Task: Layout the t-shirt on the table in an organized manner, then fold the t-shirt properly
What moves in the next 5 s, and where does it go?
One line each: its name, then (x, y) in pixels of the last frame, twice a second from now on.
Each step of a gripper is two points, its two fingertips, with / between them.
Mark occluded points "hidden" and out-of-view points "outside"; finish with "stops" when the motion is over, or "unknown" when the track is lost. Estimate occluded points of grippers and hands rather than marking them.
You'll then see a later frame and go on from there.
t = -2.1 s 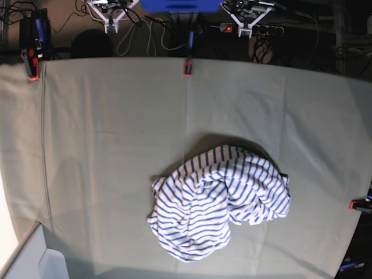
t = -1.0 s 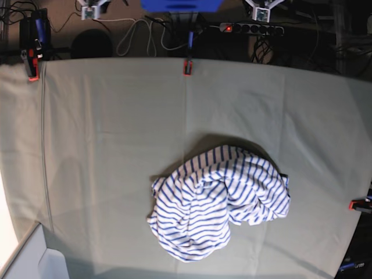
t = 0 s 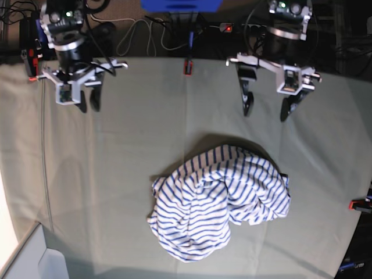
blue and white striped t-shirt: (215, 199) (215, 199) (215, 199) (215, 199) (215, 199) (217, 197) (243, 169) (246, 164) (248, 162) (232, 151) (214, 139)
robot's left gripper: (281, 118)/(249, 114) (302, 150)/(272, 156) (310, 163)/(283, 170) (293, 168)/(269, 176) (265, 171)/(246, 175) (267, 158)/(265, 159) (331, 111)/(330, 112) (334, 109)/(333, 110) (331, 102)/(330, 103) (330, 102)/(329, 103) (328, 121)/(323, 127)
robot's right gripper: (99, 107)/(88, 108) (108, 124)/(87, 127) (111, 119)/(88, 123) (114, 115)/(92, 119) (114, 115)/(92, 118) (114, 118)/(92, 122) (122, 135)/(99, 139) (174, 144)/(151, 151) (184, 148)/(163, 154) (154, 153)/(153, 153) (102, 100)/(101, 100)

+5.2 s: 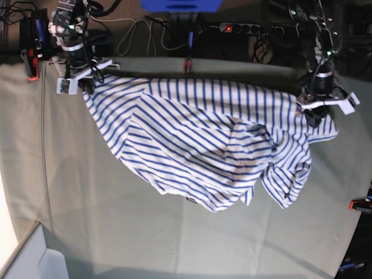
blue and white striped t-shirt: (208, 135) (204, 130) (205, 130) (205, 130) (205, 130) (205, 130) (205, 130) (187, 143) (169, 156) (154, 166) (152, 167)
robot's left gripper: (321, 116)/(314, 125) (347, 101)/(335, 119) (335, 99)/(323, 119) (330, 106)/(330, 106) (335, 103)/(335, 103) (339, 99)/(332, 108) (339, 100)/(332, 109) (339, 100)/(332, 109) (341, 121)/(333, 130) (289, 115)/(275, 125) (270, 111)/(254, 120)
robot's right gripper: (89, 89)/(88, 89) (96, 81)/(95, 81) (94, 95)/(85, 95) (94, 152)/(84, 154) (141, 182)/(134, 185) (153, 179)/(141, 186) (156, 168)/(140, 177) (147, 176)/(146, 177) (40, 200)/(39, 200) (33, 188)/(22, 183) (27, 169)/(13, 166)

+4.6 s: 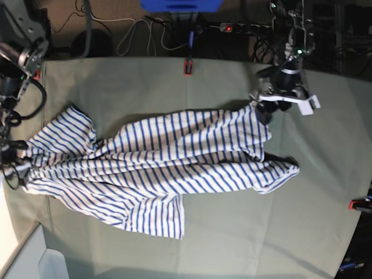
blue and white striped t-shirt: (153, 166) (152, 167) (142, 173) (135, 177) (144, 176) (141, 169) (142, 159) stops
robot's left gripper: (281, 109)/(263, 121) (265, 114)/(257, 119) (269, 164)/(268, 165) (283, 188)/(274, 194) (284, 147)/(264, 160) (283, 133)/(262, 145) (251, 125)/(228, 134) (246, 103)/(222, 111) (237, 153)/(235, 154) (240, 197)/(240, 197) (267, 121)/(251, 126)
robot's right gripper: (25, 183)/(13, 177) (30, 164)/(15, 161) (66, 127)/(50, 128) (91, 125)/(72, 130) (84, 125)/(79, 126) (42, 125)/(40, 125) (20, 115)/(18, 115) (22, 114)/(21, 114) (23, 115)/(21, 115) (22, 125)/(20, 125) (27, 126)/(25, 126)

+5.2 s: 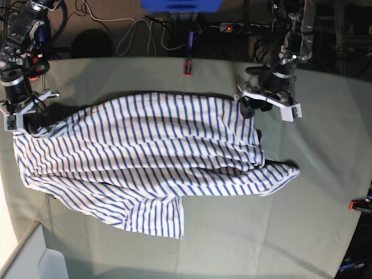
blue and white striped t-shirt: (143, 157) (139, 163) (136, 169) (141, 175) (154, 181) (158, 210) (159, 246) (164, 247) (183, 201) (187, 193) (186, 200)
robot's left gripper: (261, 110)/(246, 116) (230, 140)/(229, 140) (228, 187)/(227, 187) (278, 148)/(277, 149) (292, 160)/(292, 161) outside outside outside (308, 158)/(308, 158) (306, 142)/(306, 143) (307, 174)/(283, 193)
robot's right gripper: (33, 129)/(32, 129) (32, 128)/(30, 128) (32, 130)/(30, 130) (18, 147)/(16, 147) (34, 163)/(32, 163) (27, 264)/(25, 264) outside outside (63, 157)/(61, 158) (75, 154)/(73, 155) (78, 174)/(64, 181)

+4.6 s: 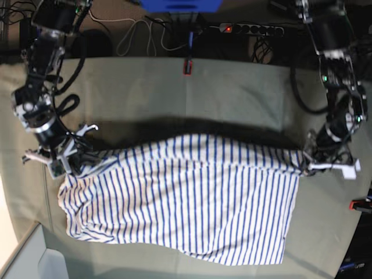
blue and white striped t-shirt: (186, 199) (186, 200) (185, 202) (185, 202) (185, 202) (185, 202) (189, 198) (195, 190) (197, 186) stops
robot's left gripper: (308, 167)/(304, 171) (309, 147)/(286, 167) (300, 157)/(286, 171) (293, 158)/(281, 173) (290, 160)/(279, 176) (287, 168)/(287, 168) (287, 152)/(287, 153) (286, 96)/(286, 96) (280, 86)/(280, 87) (279, 79)/(275, 86) (296, 81)/(290, 98)
robot's right gripper: (77, 170)/(75, 171) (76, 167)/(62, 174) (85, 151)/(70, 157) (80, 148)/(66, 154) (80, 148)/(66, 155) (80, 149)/(65, 155) (80, 149)/(66, 155) (80, 148)/(65, 155) (81, 144)/(66, 150) stops

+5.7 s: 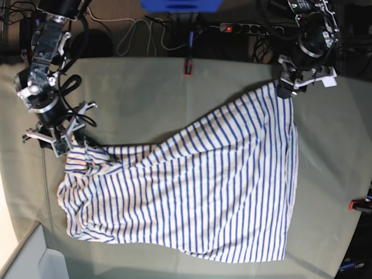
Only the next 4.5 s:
blue and white striped t-shirt: (197, 184) (196, 183) (194, 182) (193, 179) (185, 170) (184, 169) (184, 169) (184, 170) (183, 167) (182, 165)
robot's left gripper: (285, 83)/(282, 94) (285, 91)/(284, 92) (306, 104)/(306, 105) (307, 100)/(306, 101) (314, 100)/(313, 101) (313, 99)/(313, 100) (313, 99)/(313, 100) (314, 103)/(314, 103) (316, 104)/(316, 105) (324, 114)/(324, 115)
robot's right gripper: (80, 144)/(66, 151) (81, 145)/(67, 152) (97, 151)/(78, 158) (86, 143)/(83, 145) (77, 101)/(74, 102) (76, 102)/(56, 111) (78, 129)/(58, 137) (71, 116)/(69, 116) (62, 96)/(61, 97) (79, 54)/(72, 58)

